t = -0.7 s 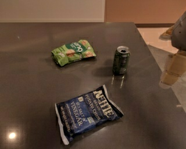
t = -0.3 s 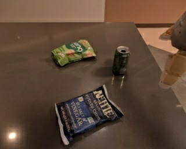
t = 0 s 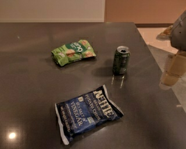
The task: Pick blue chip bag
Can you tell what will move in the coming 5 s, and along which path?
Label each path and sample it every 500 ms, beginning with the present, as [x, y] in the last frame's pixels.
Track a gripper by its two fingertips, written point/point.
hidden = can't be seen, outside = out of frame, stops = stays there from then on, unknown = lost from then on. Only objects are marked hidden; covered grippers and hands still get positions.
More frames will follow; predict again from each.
blue chip bag: [87, 113] [87, 113] [87, 113] [87, 113] [87, 113] [87, 113] [87, 113] [87, 113] [86, 112] [86, 109] [89, 101]
robot gripper with tan fingers: [158, 38]/[164, 88] [139, 45]/[152, 97] [119, 55]/[137, 108] [107, 66]/[128, 119] [95, 77]/[119, 129] [91, 82]/[115, 135] [87, 85]/[110, 135] [85, 88]/[105, 131] [87, 93]/[100, 122] [90, 97]/[96, 112] [93, 91]/[98, 100]

